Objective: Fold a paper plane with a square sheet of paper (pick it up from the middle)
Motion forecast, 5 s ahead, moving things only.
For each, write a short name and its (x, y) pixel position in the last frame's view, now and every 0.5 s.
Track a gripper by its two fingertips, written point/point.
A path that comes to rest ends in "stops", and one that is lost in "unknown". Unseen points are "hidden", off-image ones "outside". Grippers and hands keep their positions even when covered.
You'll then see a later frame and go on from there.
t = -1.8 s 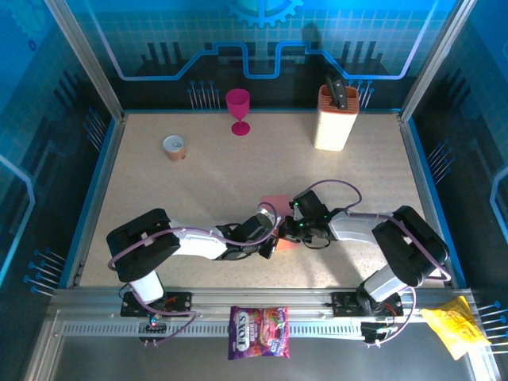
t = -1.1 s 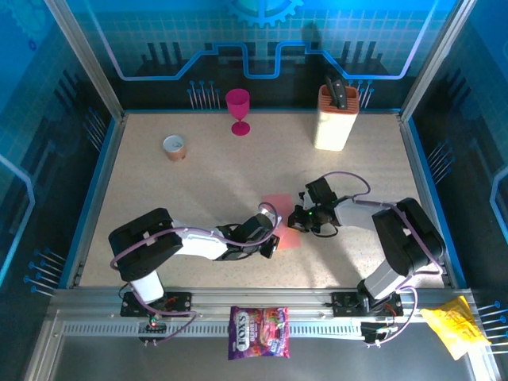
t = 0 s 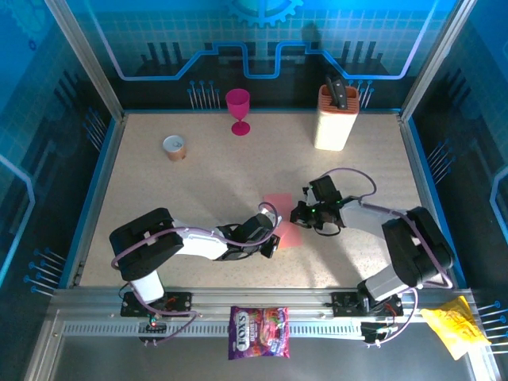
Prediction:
robot's left gripper: (276, 241)/(277, 241) (274, 242)/(275, 243) (281, 235)/(282, 235) (278, 236)/(279, 236) (272, 243)/(272, 243) (266, 249)/(266, 249) (255, 240)/(255, 240) (269, 224)/(270, 224) stops
robot's right gripper: (291, 220)/(291, 220) (288, 223)/(288, 223) (287, 223)/(287, 223) (286, 223)/(286, 223) (285, 223)/(285, 223) (285, 223)/(285, 223) (284, 223)/(284, 223) (284, 222)/(284, 222) (283, 209)/(299, 212) (294, 238)/(309, 242) (294, 241)/(301, 243)

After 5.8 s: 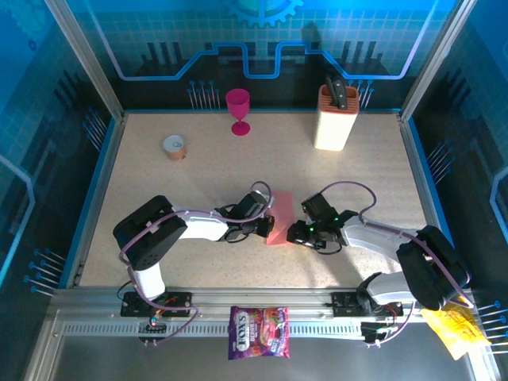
robot's left gripper: (271, 224)/(271, 224) (271, 224)/(272, 224) (271, 224)/(272, 224) (271, 223)/(272, 224) (272, 224)/(272, 224) (272, 223)/(272, 224) (271, 222)/(271, 222) (271, 222)/(271, 222) (271, 222)/(271, 222) (271, 222)/(271, 222) (260, 224)/(261, 224)
robot's right gripper: (290, 238)/(300, 242) (282, 230)/(293, 233) (287, 230)/(299, 234) (290, 232)/(298, 235) (288, 230)/(296, 233) (273, 225)/(282, 227) (275, 223)/(285, 227) (283, 218)/(289, 222) (282, 217)/(287, 219) (285, 217)/(286, 217) (294, 204)/(294, 204)

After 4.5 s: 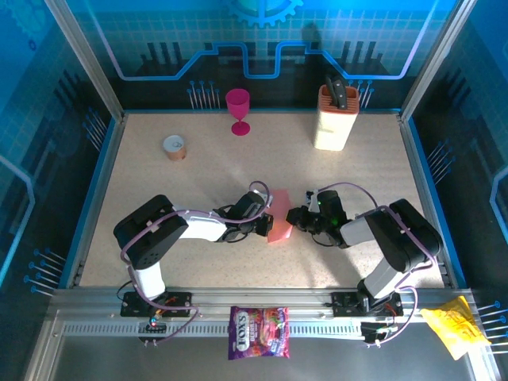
pink sheet of paper: (278, 215) (283, 210) (286, 218) (289, 225) (286, 227) (286, 228) (285, 227) (279, 224) (272, 221) stops
robot's left gripper: (271, 222)/(271, 222) (260, 224)/(260, 224) (237, 209)/(237, 209) (223, 203)/(224, 203) (218, 208)/(219, 208) (228, 192)/(229, 192) (240, 187)/(241, 187) (239, 208)/(242, 207) (249, 227)/(257, 225) (246, 236)/(257, 233) (250, 209)/(259, 205)
robot's right gripper: (285, 217)/(286, 217) (295, 203)/(295, 203) (311, 206)/(311, 206) (282, 228)/(287, 225) (262, 217)/(278, 213) (294, 226)/(296, 226) (294, 229)/(294, 229) (286, 229)/(287, 229) (277, 225)/(277, 225) (276, 224)/(276, 224) (268, 222)/(275, 221)

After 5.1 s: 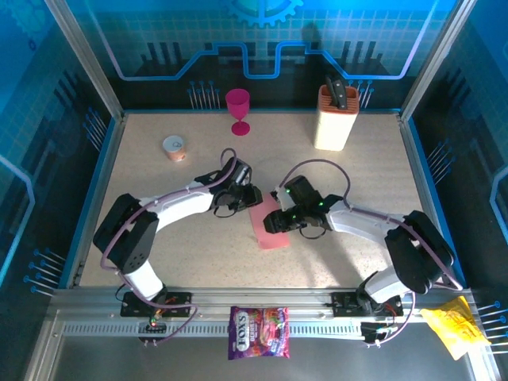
robot's right gripper: (266, 227)/(274, 224) (260, 247)/(270, 240) (259, 248)/(266, 242) (262, 244)/(262, 244) (263, 235)/(263, 235) (267, 229)/(267, 229) (272, 223)/(272, 223) (273, 221)/(273, 221) stops

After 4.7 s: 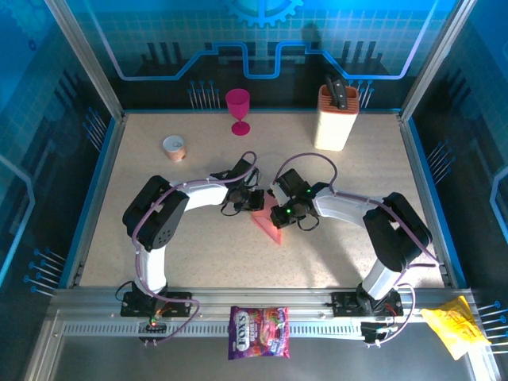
robot's left gripper: (260, 207)/(261, 207) (261, 207)/(261, 207) (261, 207)/(262, 207) (262, 206)/(262, 206) (262, 206)/(263, 206) (260, 207)/(260, 206) (257, 209)/(258, 209) (263, 216)/(263, 216) (265, 214)/(266, 214) (262, 221)/(262, 221) (261, 222)/(262, 222)

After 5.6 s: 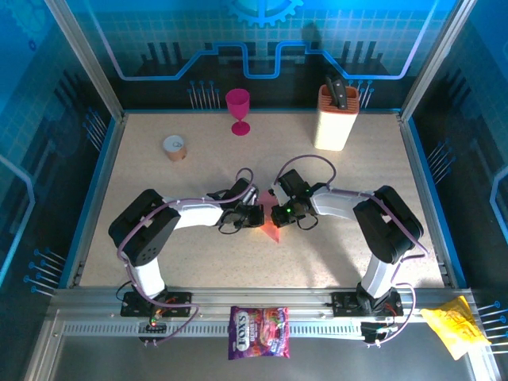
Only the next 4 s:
robot's left gripper: (261, 221)/(261, 221) (262, 221)/(262, 221) (262, 221)/(262, 221) (262, 221)/(262, 221) (262, 221)/(262, 221) (262, 221)/(262, 221) (259, 220)/(259, 220) (244, 216)/(244, 216) (263, 227)/(263, 227)
robot's right gripper: (275, 221)/(275, 221) (275, 218)/(276, 217) (266, 238)/(266, 238) (269, 233)/(269, 233) (266, 233)/(266, 233) (270, 236)/(270, 236) stops

